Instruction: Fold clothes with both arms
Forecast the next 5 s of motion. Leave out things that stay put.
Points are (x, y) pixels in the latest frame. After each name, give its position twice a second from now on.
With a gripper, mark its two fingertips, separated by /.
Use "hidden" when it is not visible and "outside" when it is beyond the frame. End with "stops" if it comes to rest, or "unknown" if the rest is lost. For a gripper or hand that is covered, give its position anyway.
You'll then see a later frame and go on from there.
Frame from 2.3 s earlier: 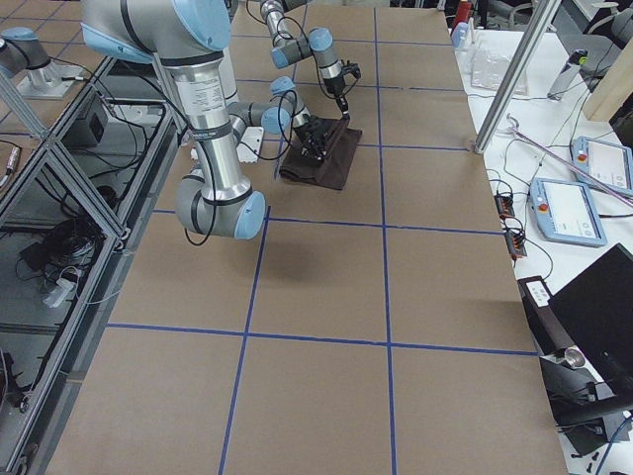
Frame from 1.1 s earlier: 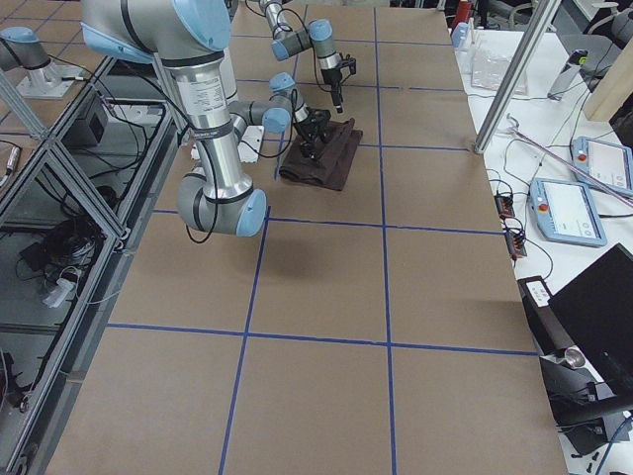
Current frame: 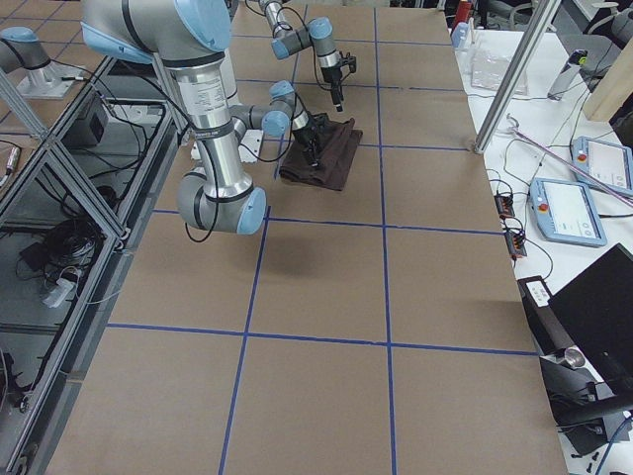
robot's left gripper: (341, 102)/(340, 112) (341, 102)/(340, 112) (340, 103)/(339, 112) (341, 111)/(340, 121) (342, 115)/(341, 126) (343, 119)/(342, 131) (350, 122)/(350, 134) (369, 121)/(370, 133) (371, 115)/(372, 125) (359, 121)/(361, 129) (358, 129)/(362, 135)
robot's right gripper: (320, 155)/(318, 169) (340, 164)/(336, 177) (373, 181)/(367, 194) (376, 165)/(371, 182) stops

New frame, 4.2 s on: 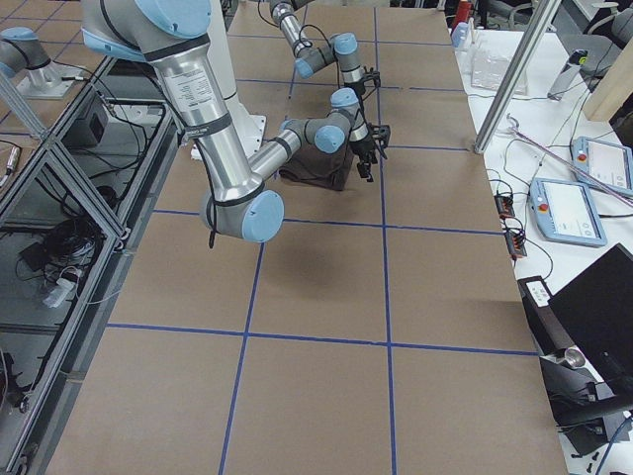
dark brown garment: (321, 154) (321, 154) (321, 154) (323, 152) (329, 147) (333, 144) stops
robot's left gripper: (364, 115)/(365, 125) (358, 127)/(361, 133) (359, 130)/(362, 135) (357, 135)/(358, 137) (360, 132)/(360, 132) (363, 120)/(363, 120) (365, 114)/(367, 117) (370, 89)/(370, 99) (369, 83)/(367, 93) stops
robot's right gripper: (374, 164)/(370, 181) (374, 165)/(370, 182) (374, 165)/(370, 182) (374, 165)/(370, 182) (374, 165)/(370, 182) (374, 164)/(370, 181) (373, 163)/(370, 180) (362, 153)/(359, 170) (349, 159)/(349, 174) (352, 168)/(353, 182) (376, 174)/(376, 188)

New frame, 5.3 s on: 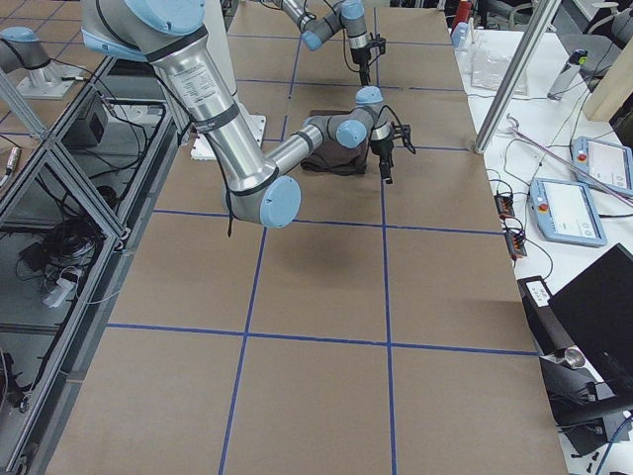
robot's left gripper: (367, 84)/(366, 93) (364, 73)/(362, 83) (362, 36)/(356, 47) (359, 5)/(354, 16) outside/(346, 3) outside stops
robot's right gripper: (389, 169)/(388, 184) (387, 183)/(390, 203) (384, 233)/(393, 259) (346, 290)/(354, 321) (327, 297)/(331, 330) (318, 291)/(321, 324) stops

